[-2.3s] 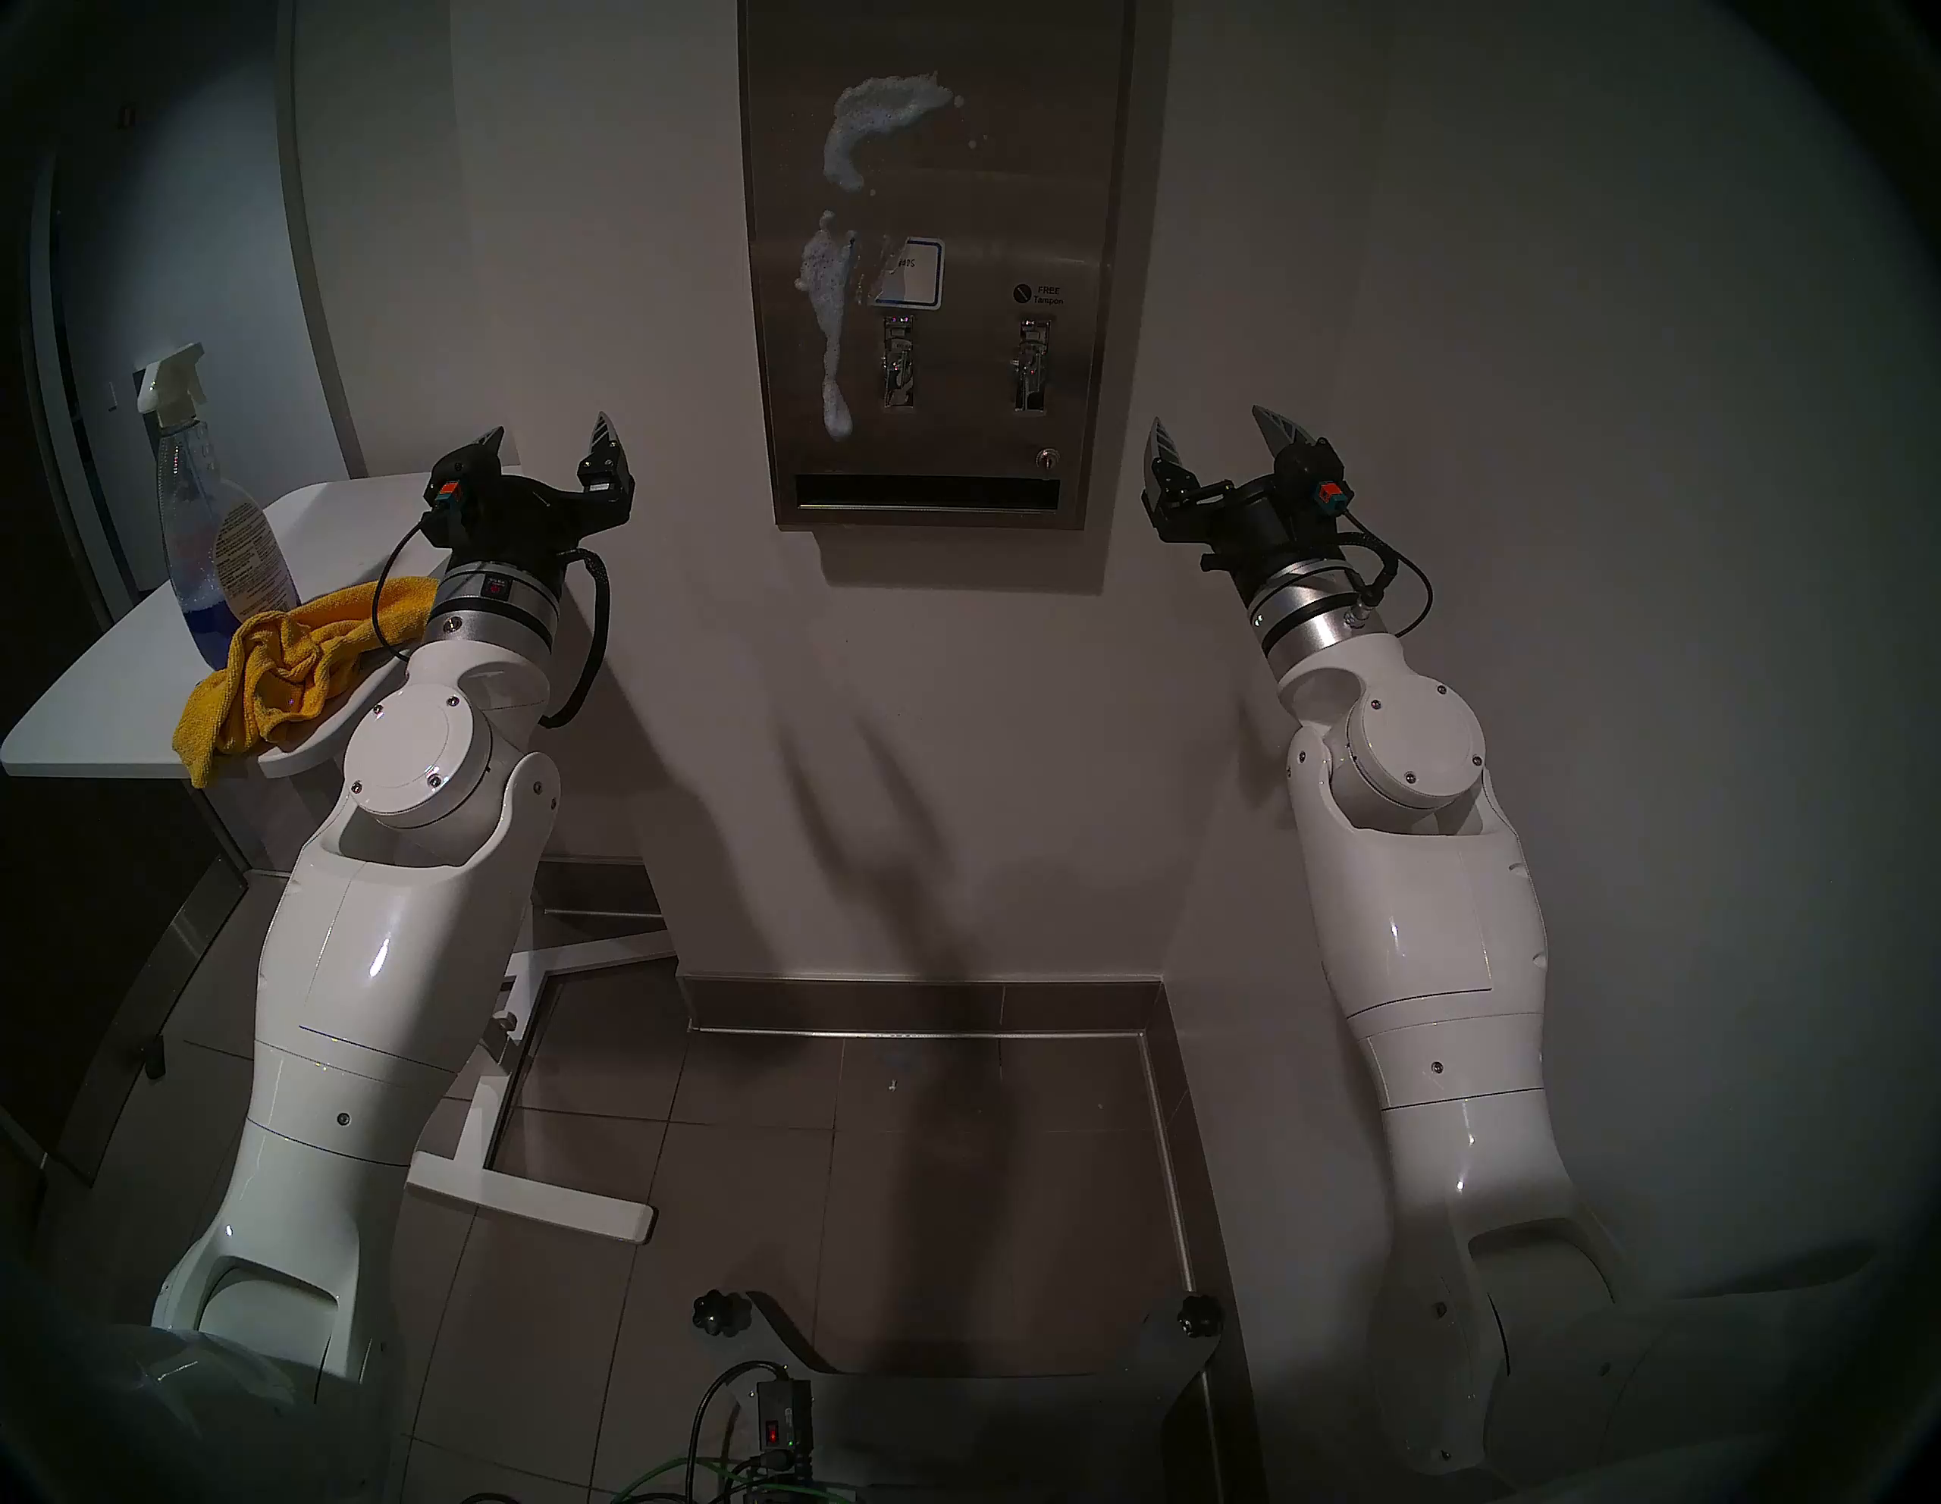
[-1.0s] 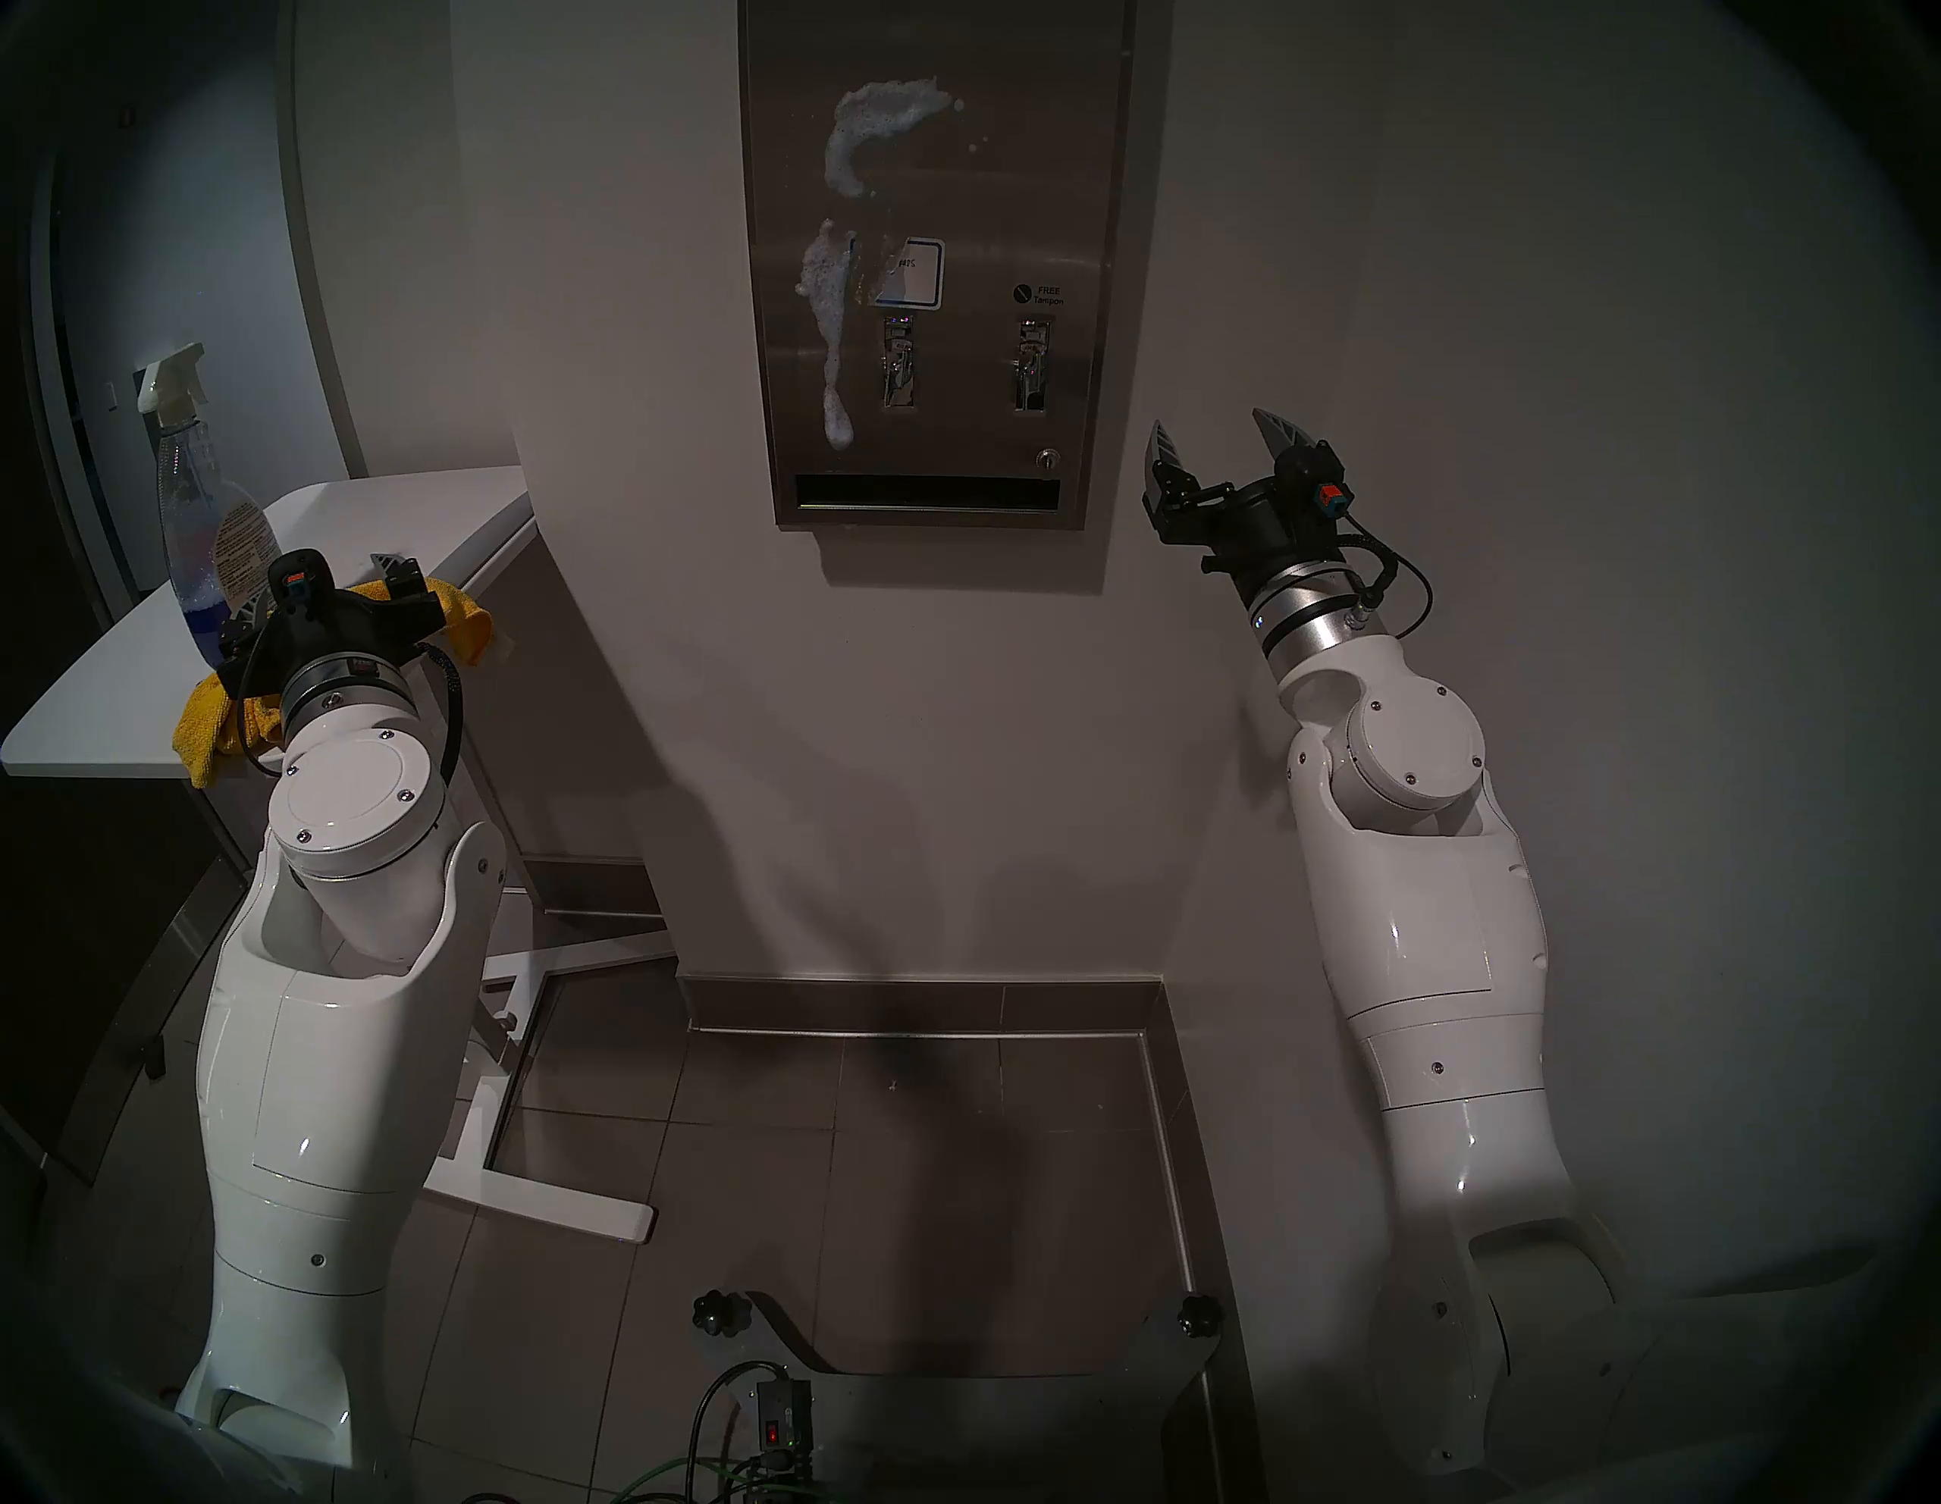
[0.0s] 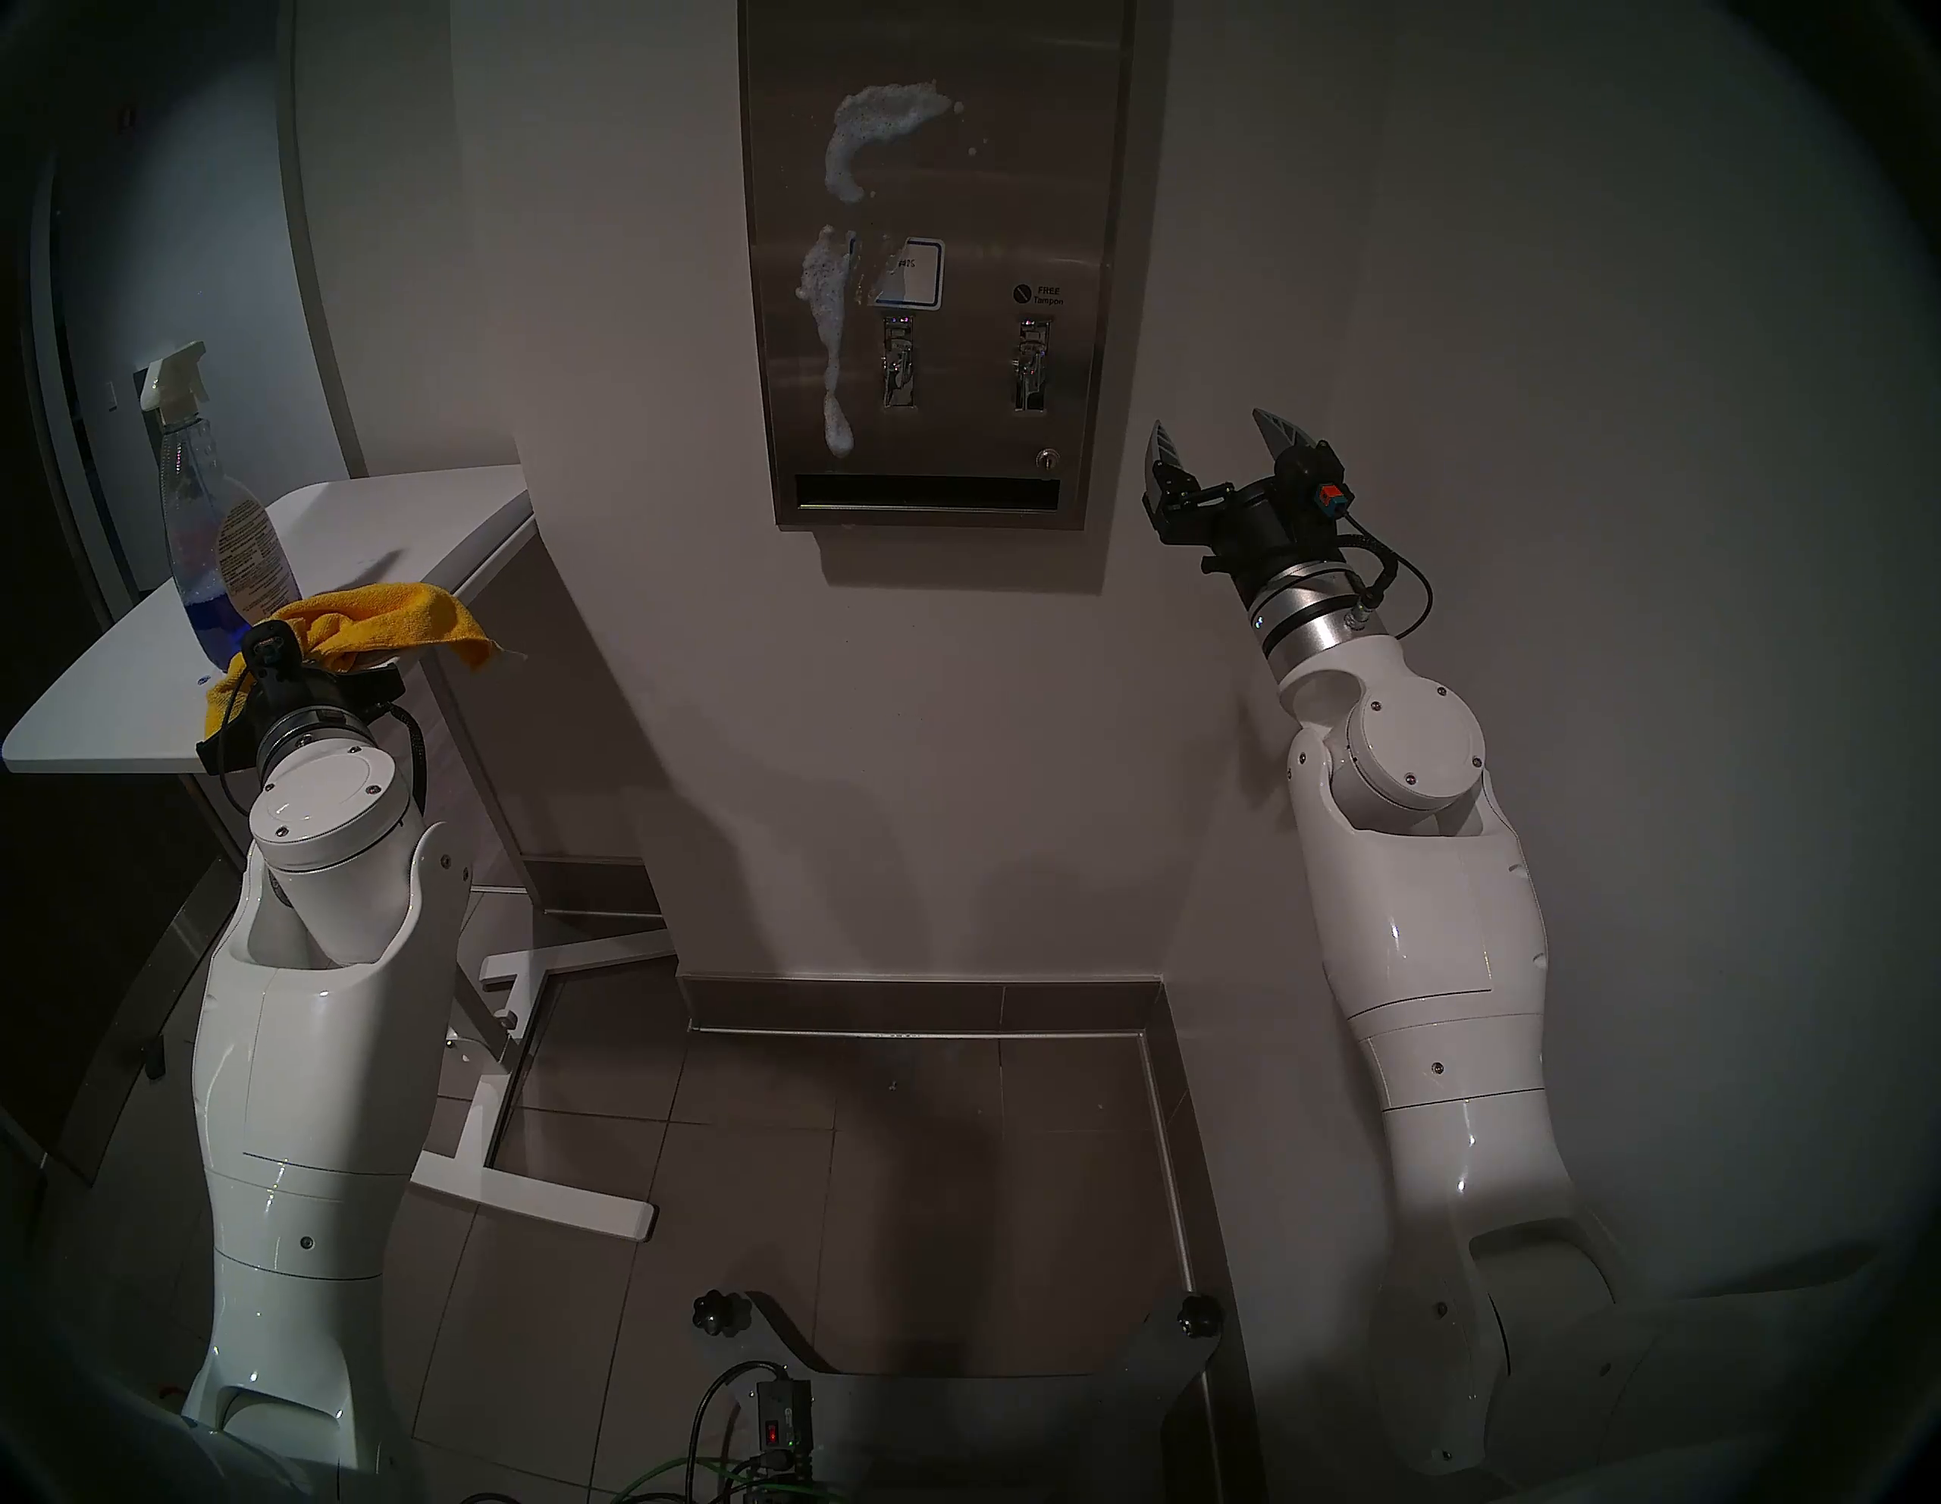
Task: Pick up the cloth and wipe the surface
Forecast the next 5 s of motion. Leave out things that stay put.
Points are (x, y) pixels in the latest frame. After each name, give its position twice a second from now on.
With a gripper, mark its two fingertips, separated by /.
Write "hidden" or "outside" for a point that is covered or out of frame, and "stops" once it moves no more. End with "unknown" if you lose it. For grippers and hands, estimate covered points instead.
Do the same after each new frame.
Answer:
yellow cloth: (340, 649) (453, 536) (566, 423) (659, 406) (713, 401) (752, 443) (764, 491) (787, 494) (804, 488) stops
robot's left gripper: (260, 692)/(309, 673) (365, 557)/(373, 555) (470, 385)/(478, 383) (581, 403)/(588, 401) (638, 383)/(645, 382) (646, 433)/(650, 431) (652, 486)/(655, 486) (690, 474)/(693, 474) stops
robot's right gripper: (1274, 446)/(1181, 458) (1274, 449)/(1181, 461) (1274, 450)/(1181, 462) (1274, 450)/(1181, 462) (1274, 450)/(1181, 462) (1274, 450)/(1181, 462) (1274, 450)/(1181, 461) (1274, 450)/(1181, 461) (1204, 448)/(1112, 471) (1095, 467)/(1016, 514) (1075, 510)/(1014, 564)

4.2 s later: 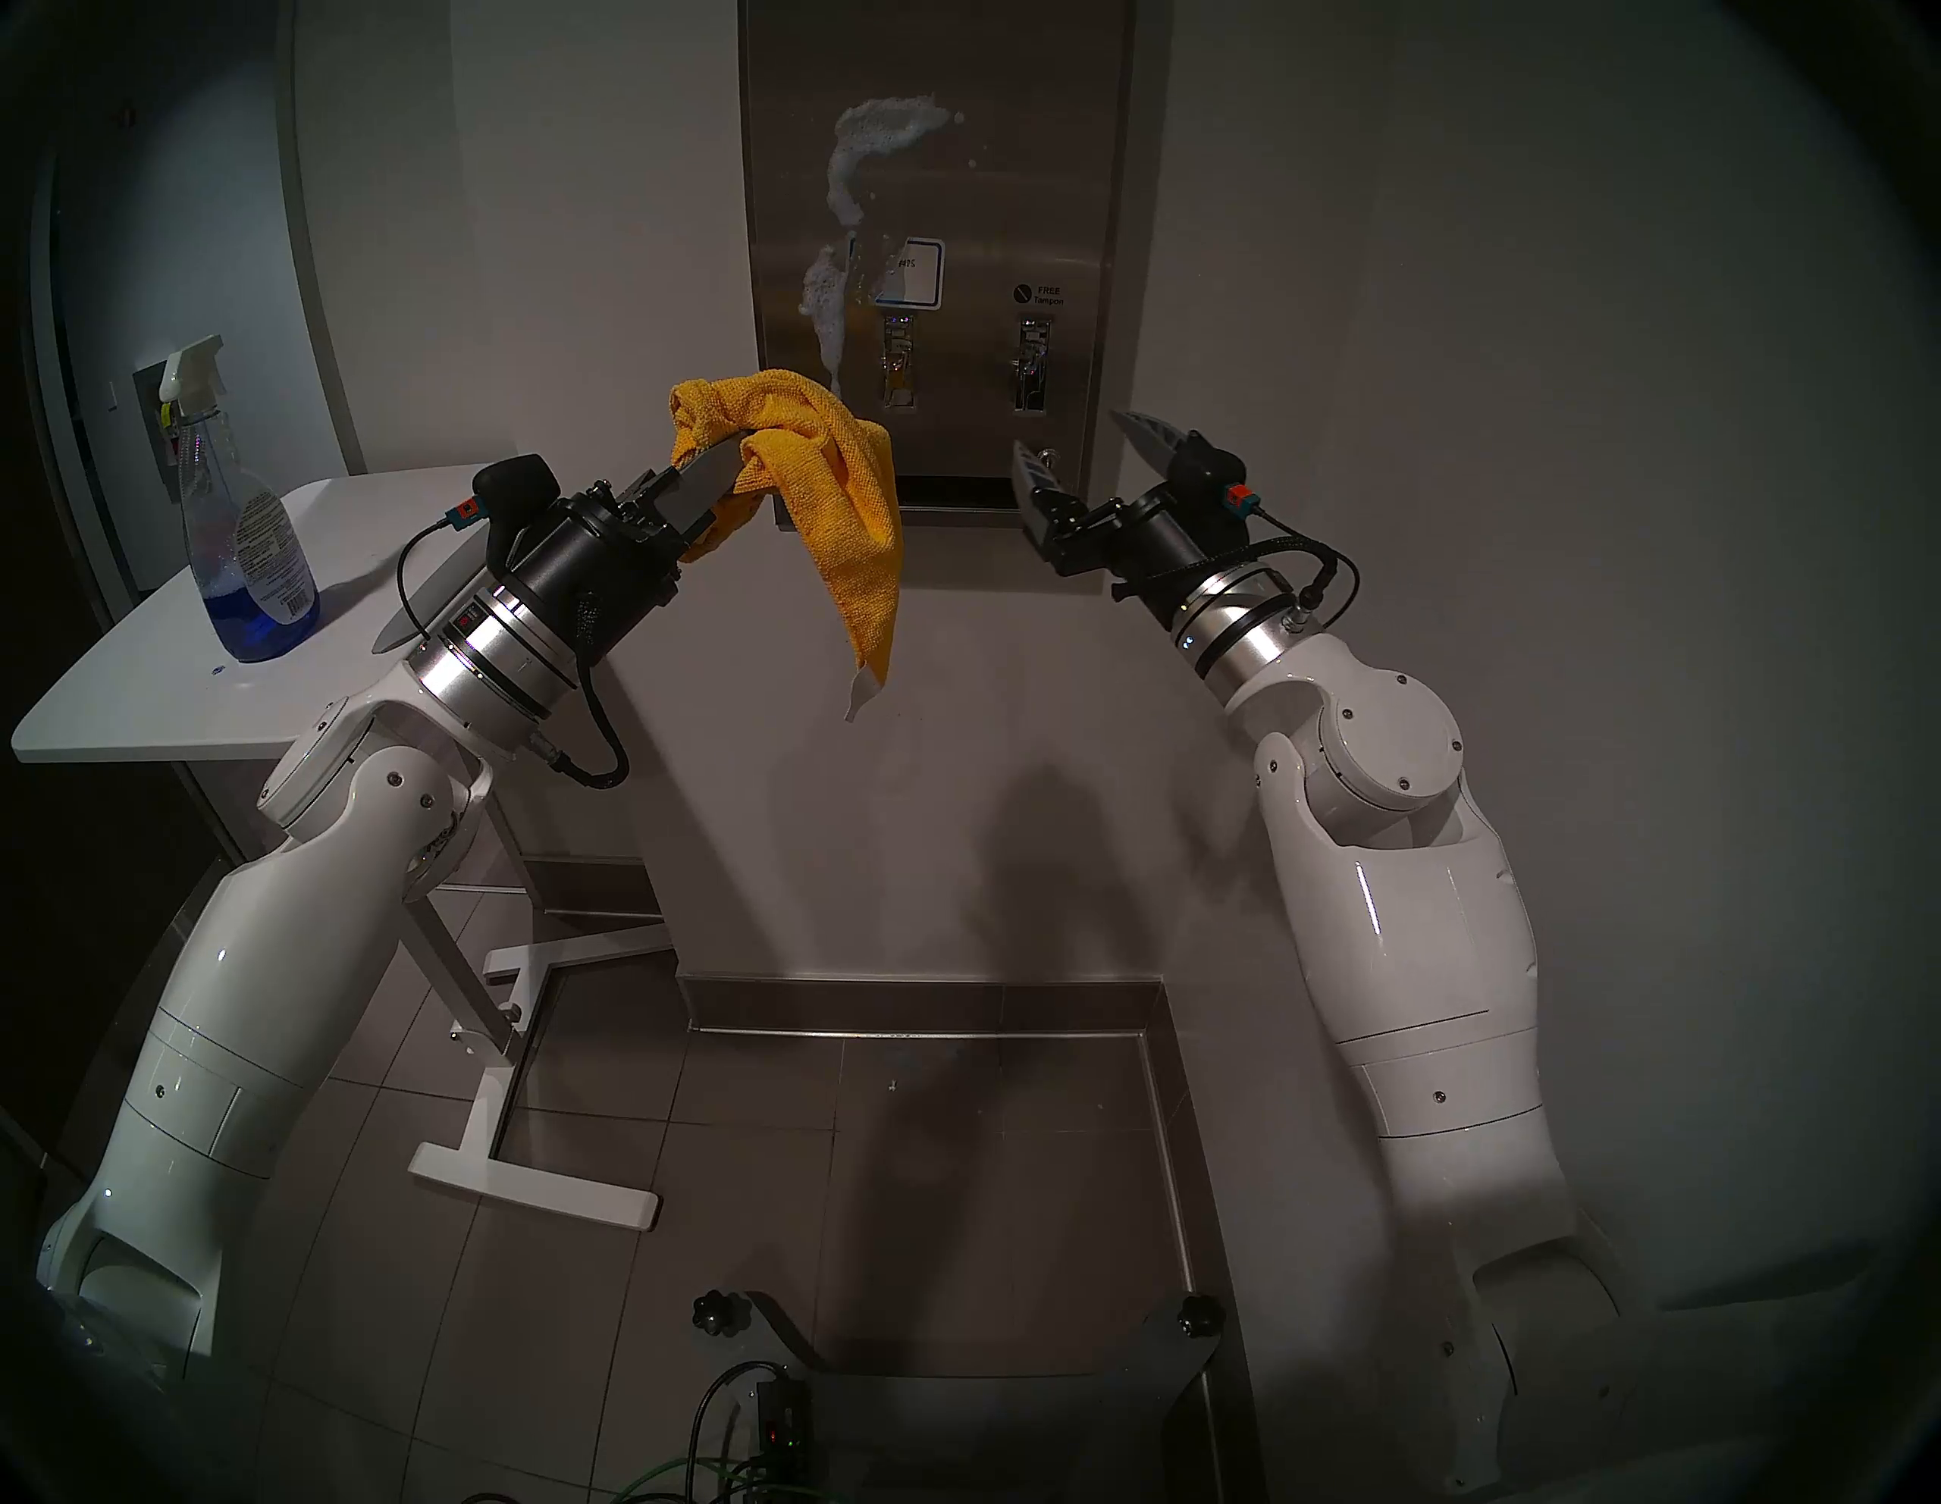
robot's right gripper: (1141, 447)/(1052, 480) (1087, 495)/(1019, 549) (1050, 503)/(985, 553) (962, 522)/(895, 575) (903, 546)/(840, 611) (892, 515)/(850, 559) (983, 525)/(916, 596) (995, 555)/(932, 627) (909, 560)/(845, 628) (884, 541)/(819, 597) (930, 512)/(866, 571)

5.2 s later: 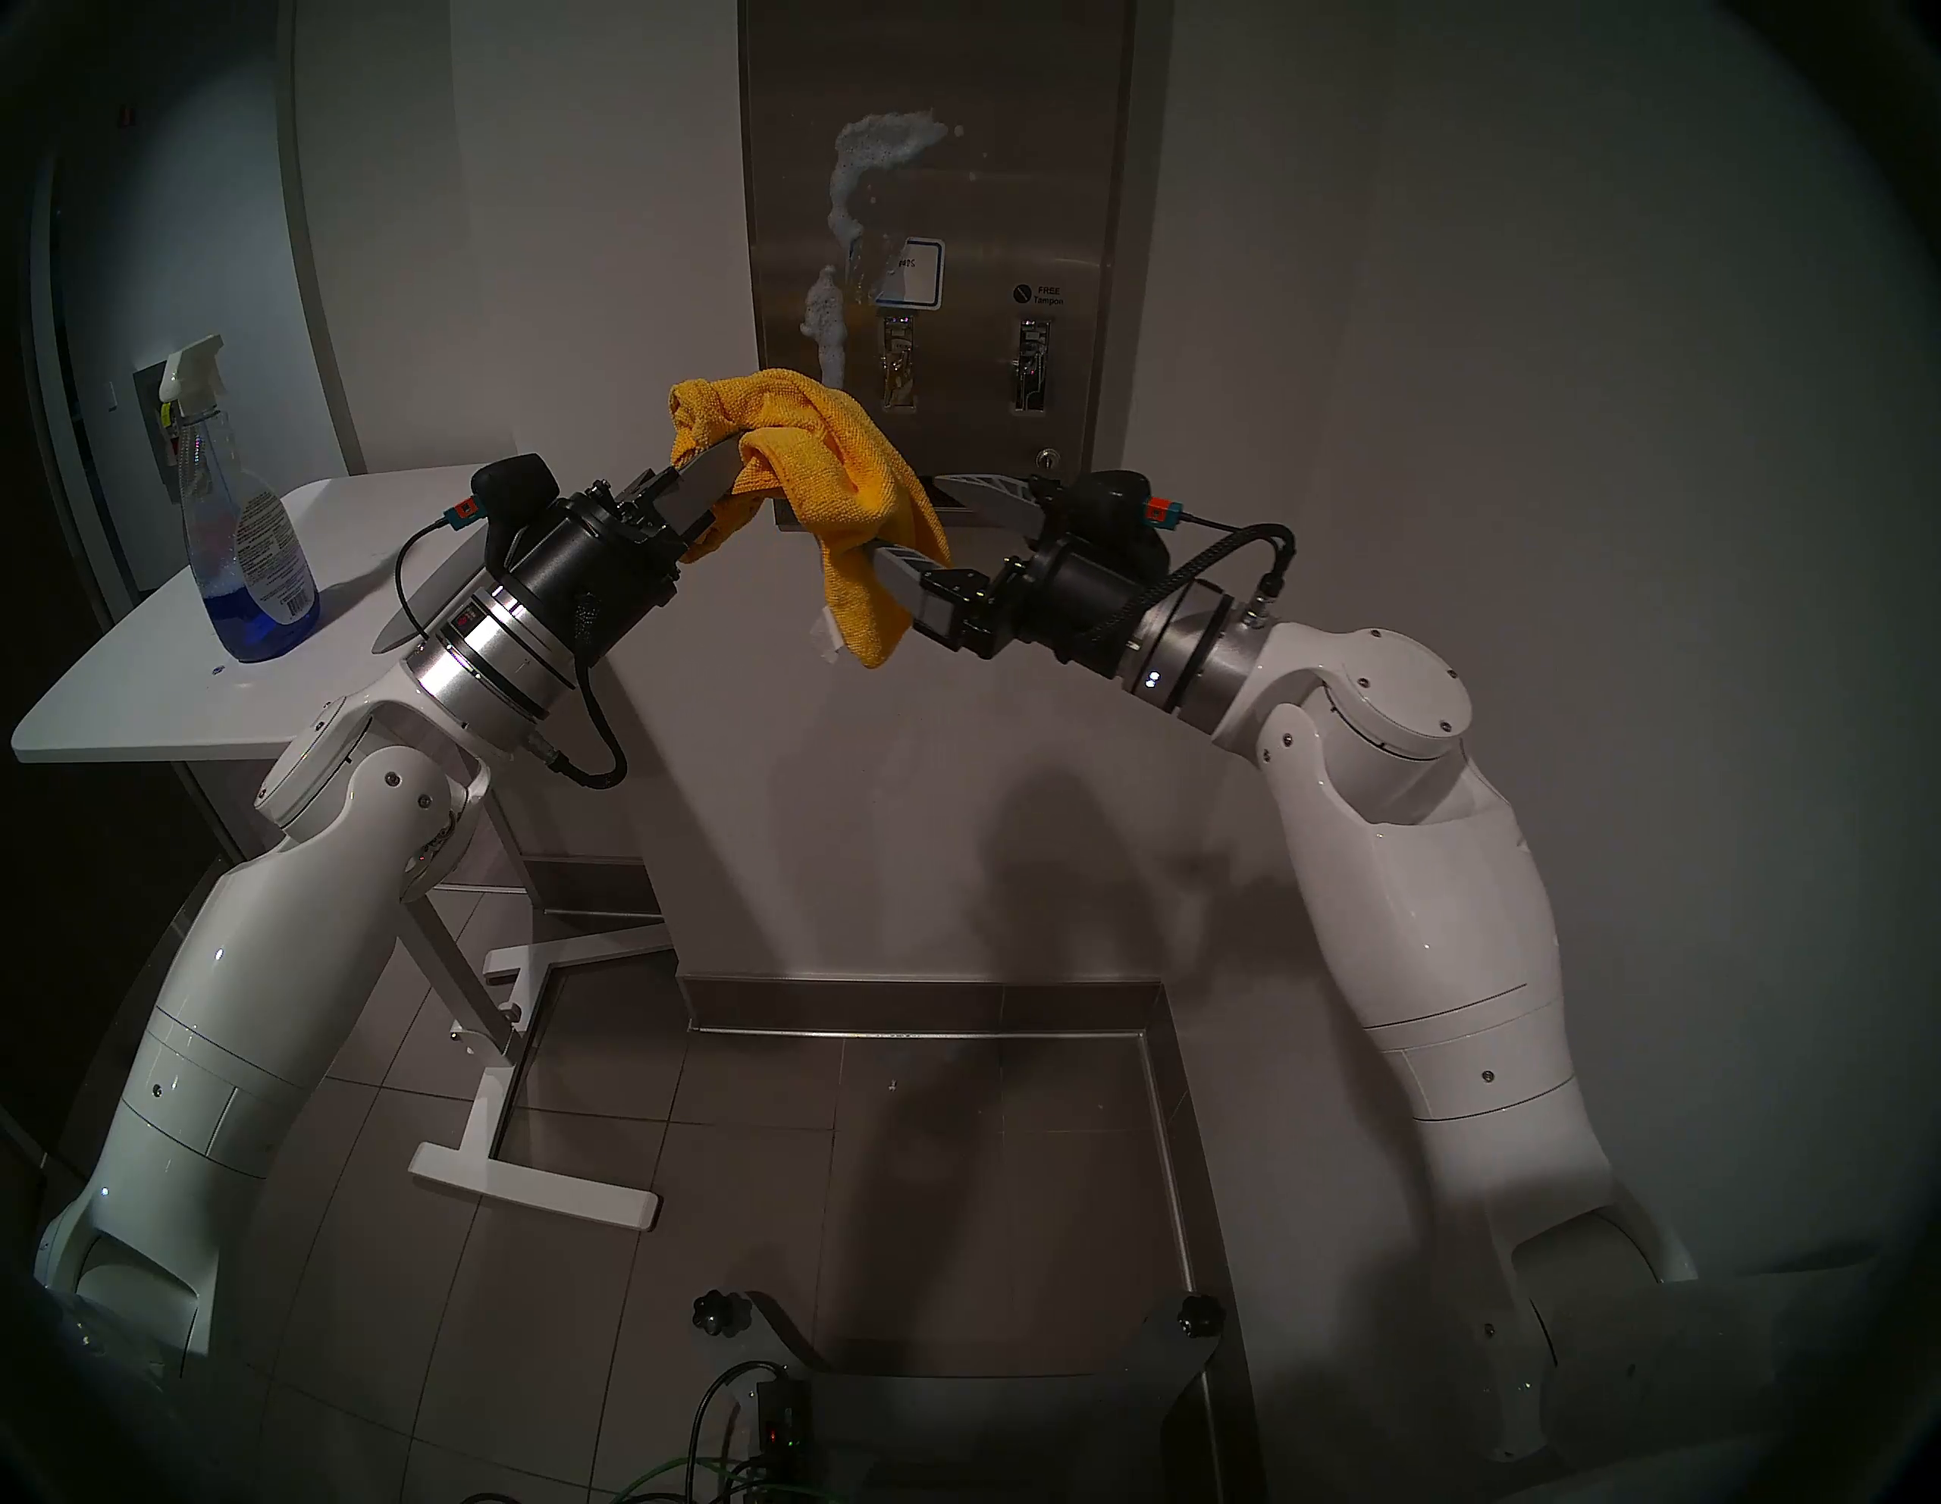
yellow cloth: (816, 488) (789, 492) (770, 487) (774, 480) (812, 506) (867, 532) (901, 455) (883, 422) (856, 430) (844, 398) (820, 377)
robot's left gripper: (696, 471)/(699, 471) (696, 471)/(699, 471) (696, 471)/(699, 471) (695, 471)/(699, 471) (669, 463)/(717, 466) (659, 554)/(724, 558) (618, 626)/(700, 632) (555, 630)/(651, 626) (530, 646)/(632, 636) stops
robot's right gripper: (990, 509)/(927, 565) (932, 528)/(864, 585) (875, 517)/(803, 573) (855, 515)/(853, 517) (904, 481)/(902, 483) (937, 419)/(935, 420) (978, 334)/(975, 334) (934, 323)/(931, 324) (906, 334)/(903, 334) (894, 290)/(891, 290) (867, 265)/(864, 265)

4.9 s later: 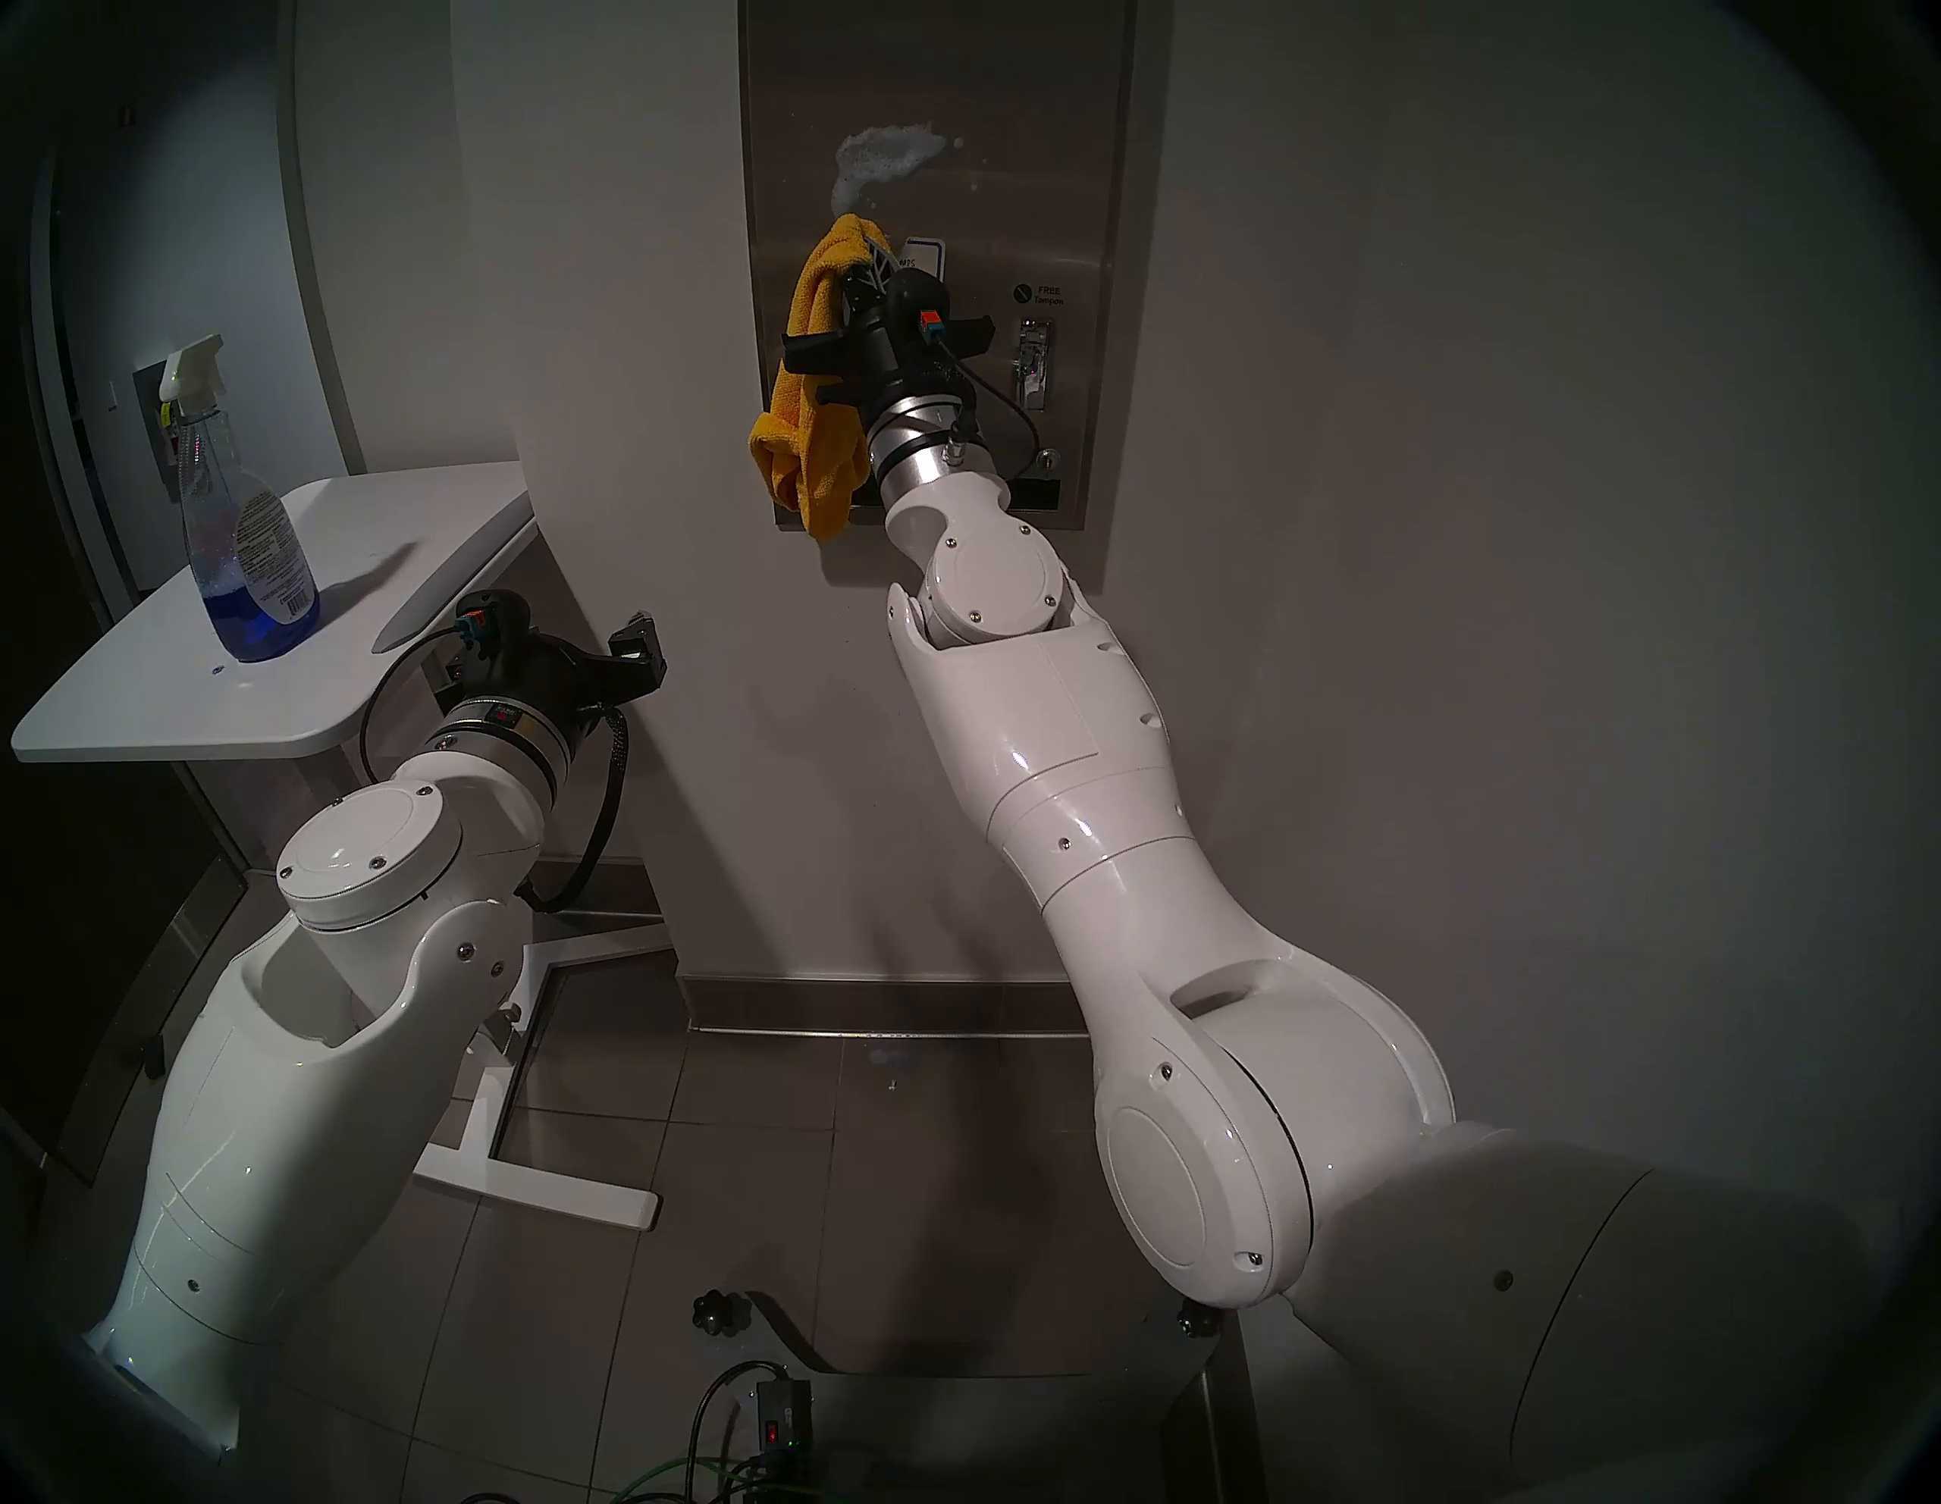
yellow cloth: (822, 379) (815, 369) (808, 363) (803, 353) (802, 317) (807, 291) (826, 275) (860, 272) (870, 266) (855, 277) (834, 288)
robot's right gripper: (869, 271)/(867, 271) (863, 250)/(860, 250) (853, 248)/(851, 248) (843, 242)/(841, 242) (844, 177)/(841, 178) (859, 142)/(856, 143) (869, 147)/(866, 148) (945, 142)/(942, 143) (954, 135)/(951, 136) (924, 127)/(921, 128) (846, 179)/(844, 180)

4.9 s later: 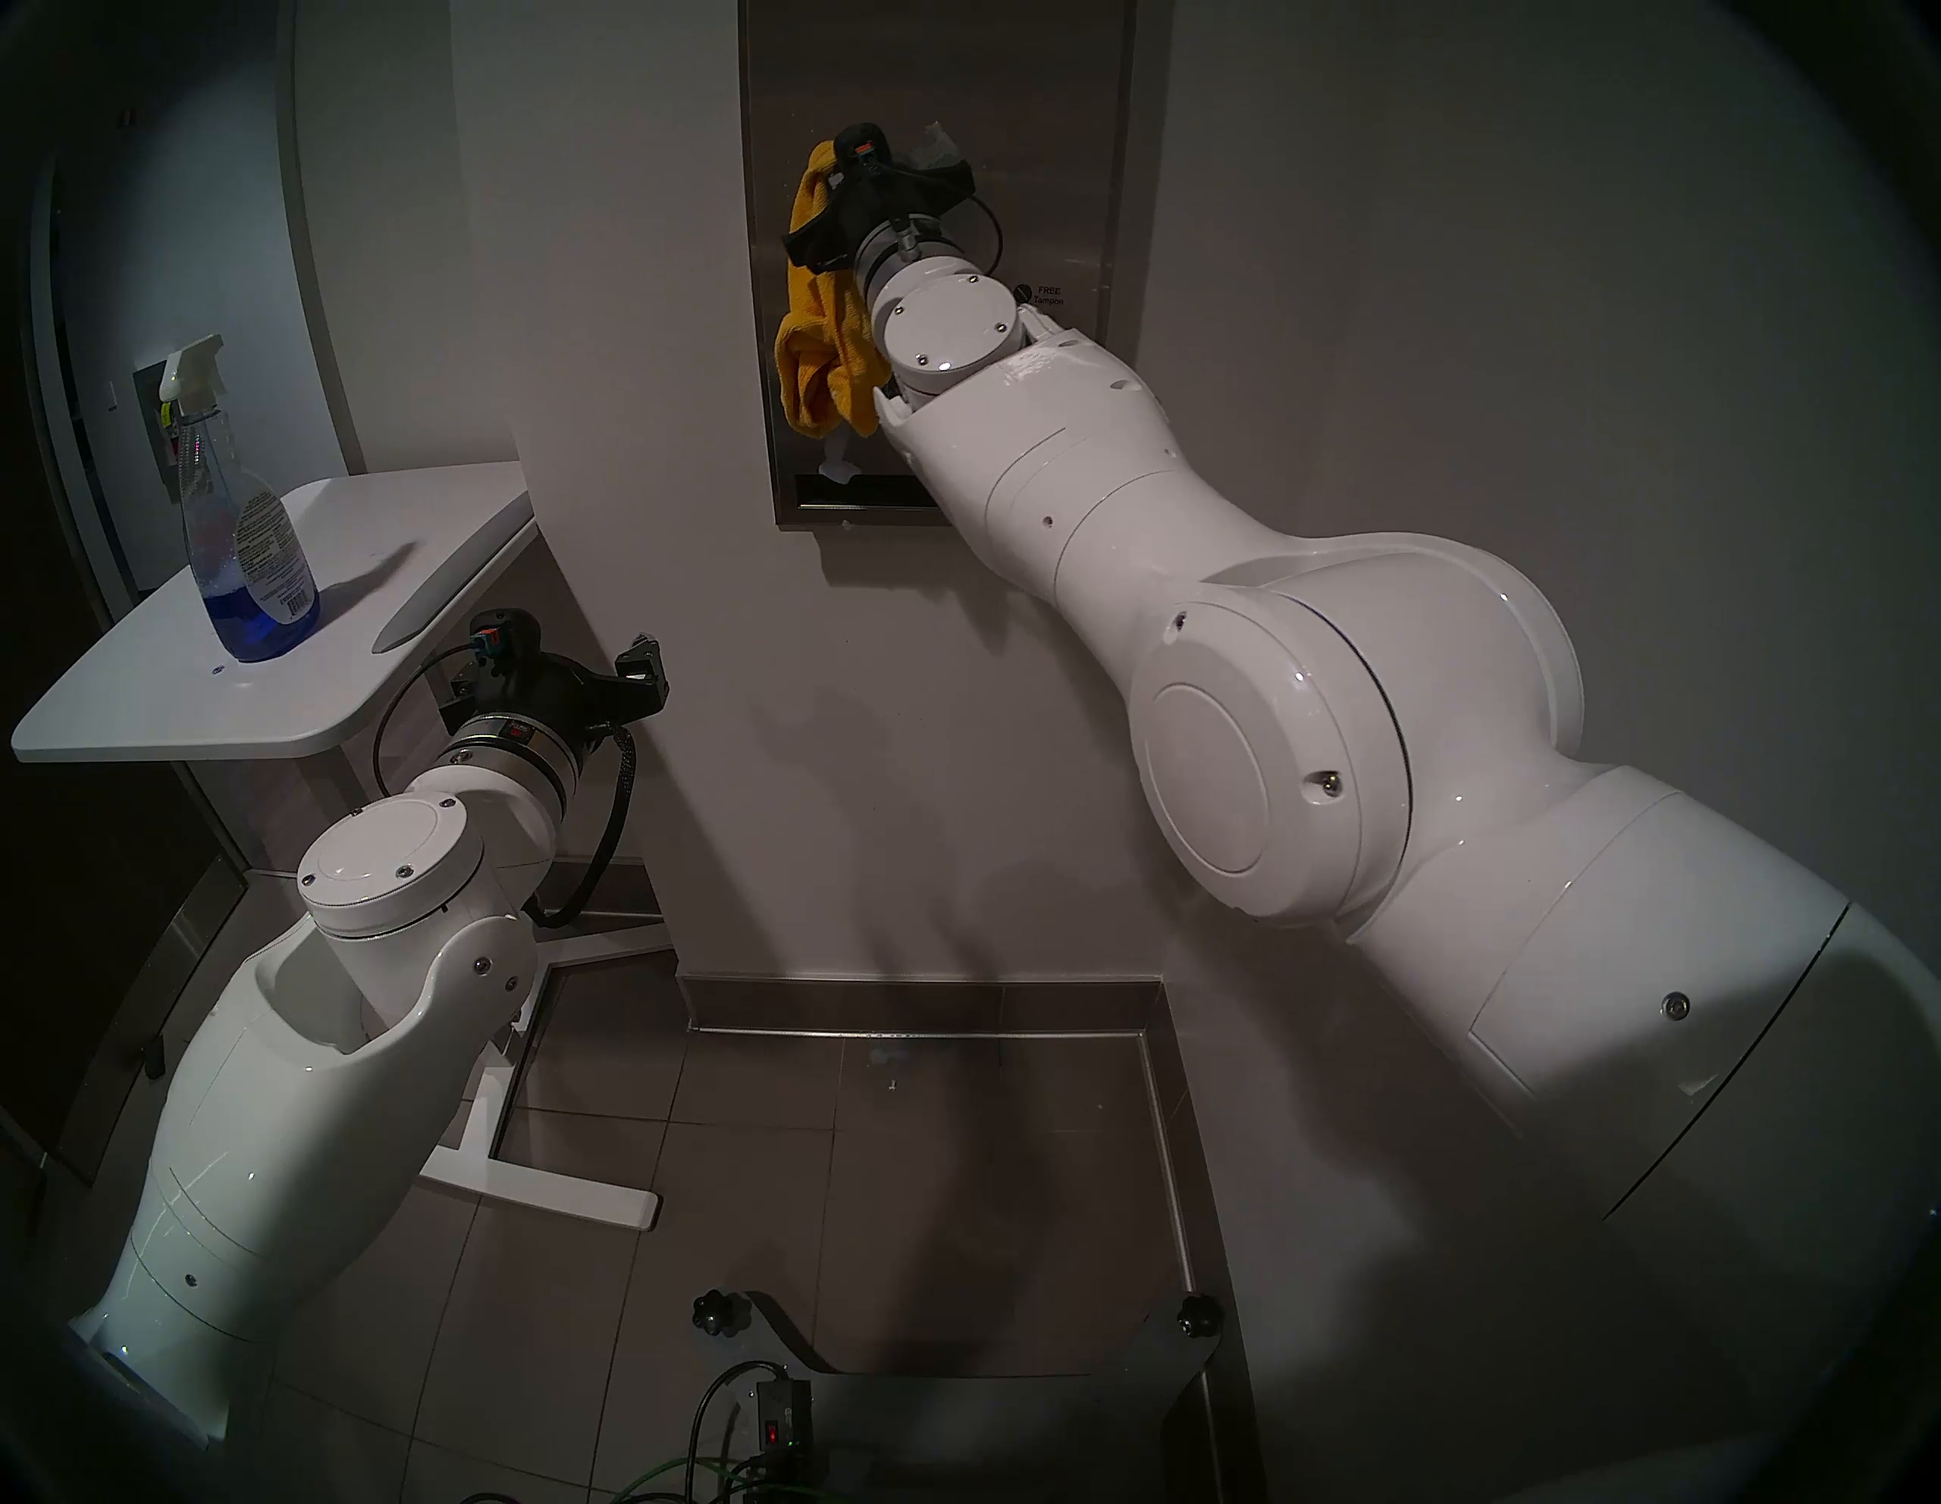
yellow cloth: (831, 294) (848, 263) (866, 231) (881, 207) (872, 217) (831, 258) (820, 292) (815, 306) (819, 290) (823, 273) (815, 305)
robot's right gripper: (860, 164)/(858, 165) (850, 191)/(847, 192) (912, 107)/(909, 107) (982, 66)/(979, 67) (978, 70)/(976, 70) (896, 157)/(893, 157) (879, 213)/(876, 213) (884, 190)/(881, 189) (943, 93)/(941, 92) (916, 96)/(914, 96) (855, 212)/(853, 212)

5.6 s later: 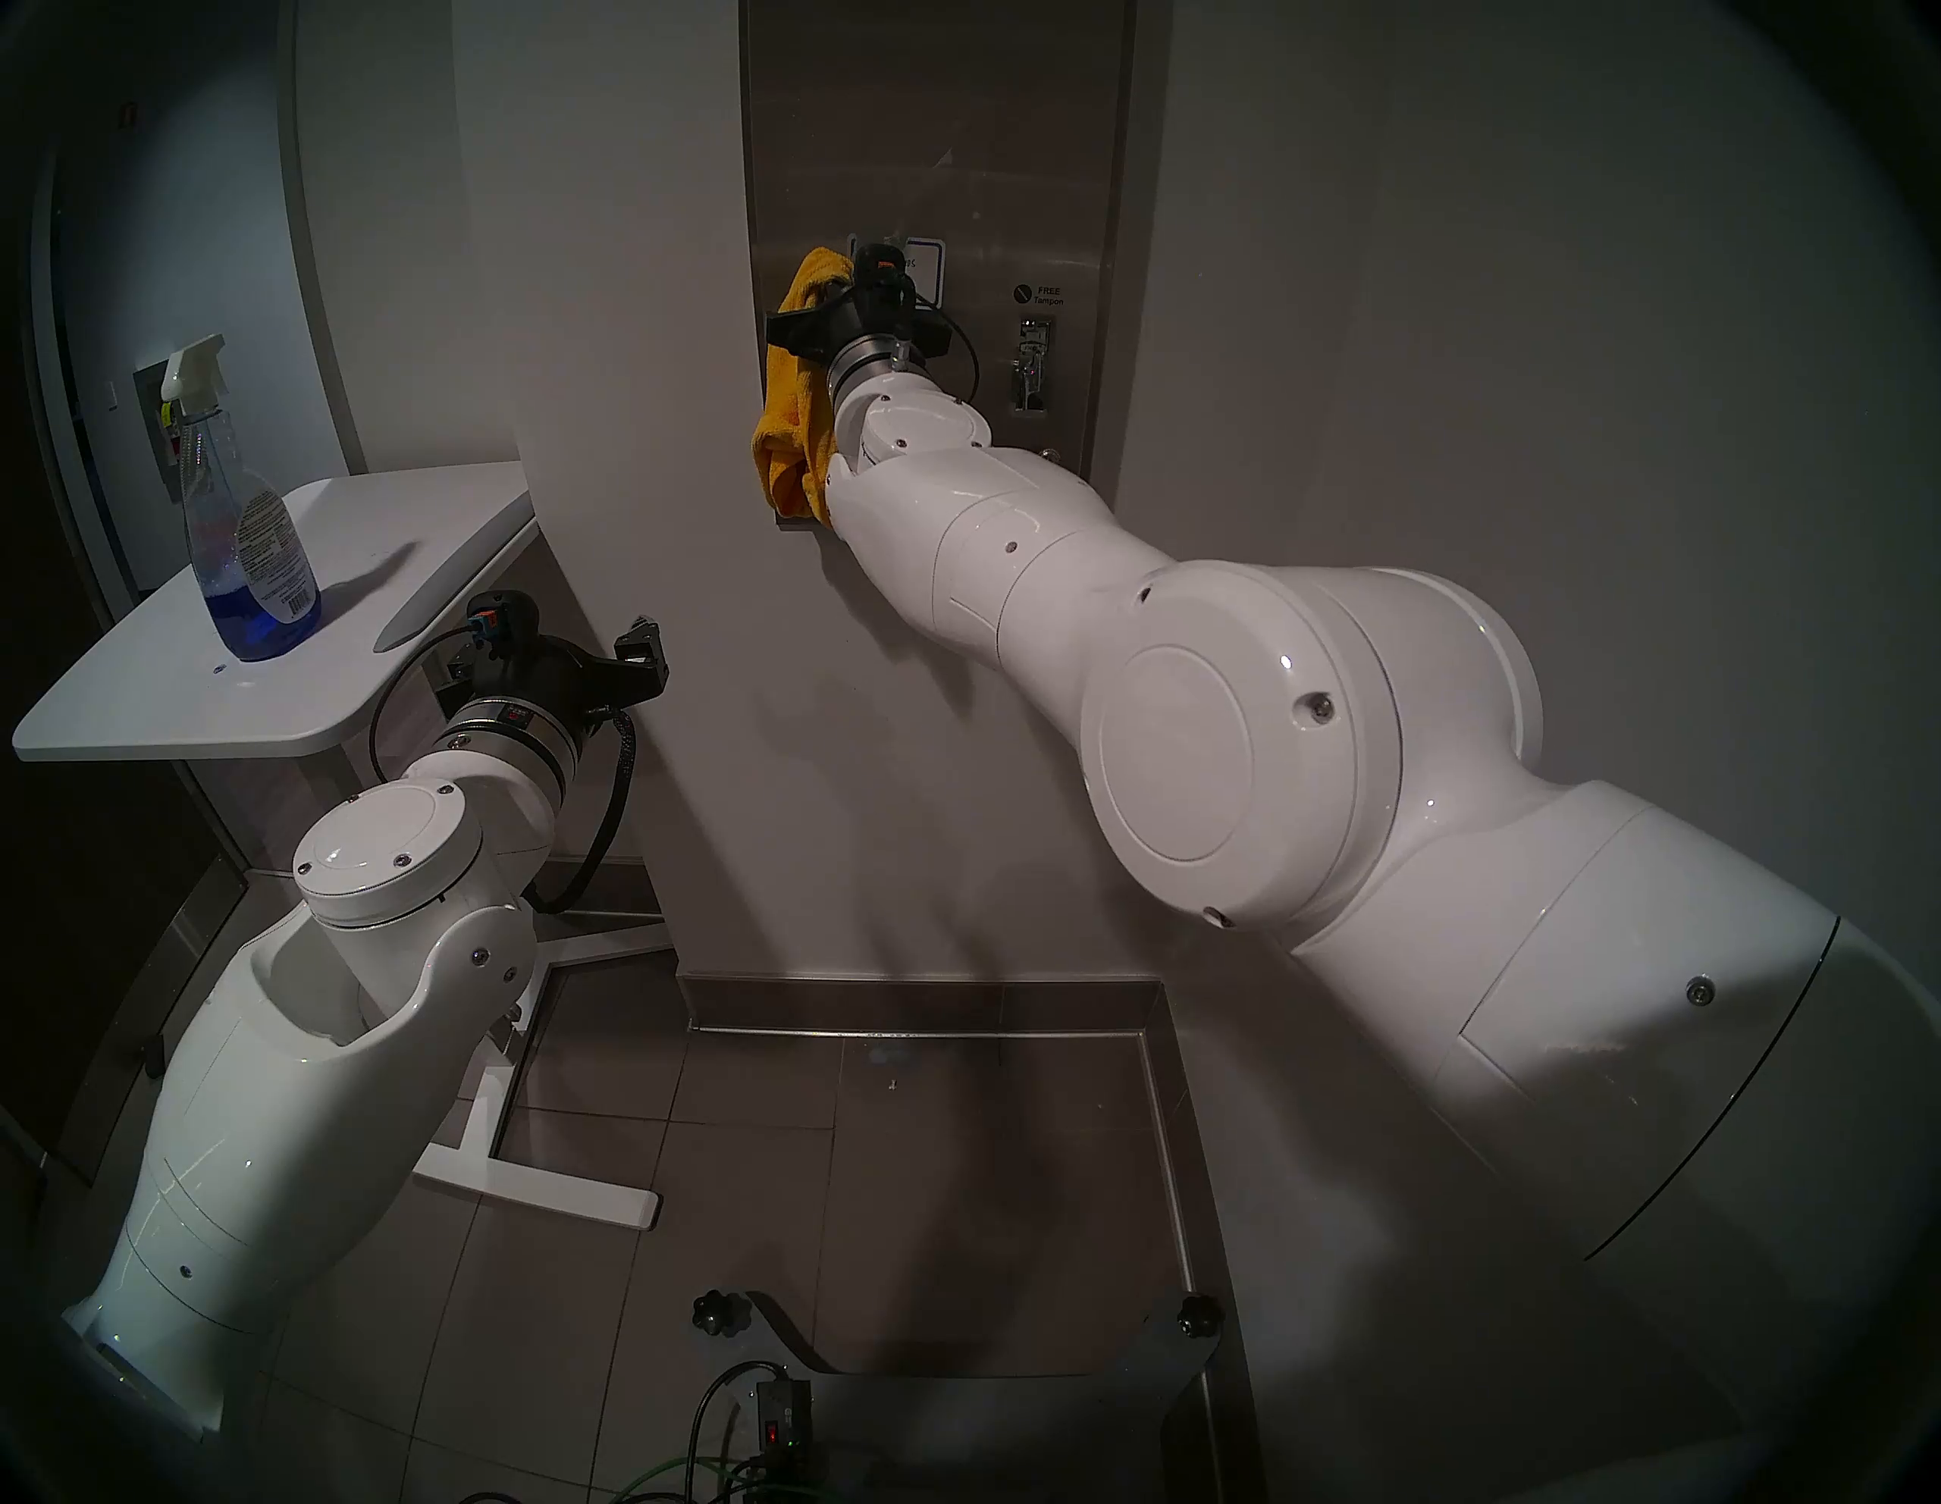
yellow cloth: (804, 391) (804, 418) (810, 543) (833, 611) (823, 611) (803, 593) (788, 532) (776, 443) (753, 444) (711, 530) (670, 558)
robot's right gripper: (850, 294)/(848, 293) (849, 327)/(847, 327) (853, 464)/(851, 463) (865, 556)/(863, 556) (865, 534)/(863, 534) (841, 504)/(839, 504) (812, 491)/(809, 491) (805, 325)/(803, 326) (776, 304)/(774, 305) (729, 429)/(726, 430) (671, 440)/(669, 441)

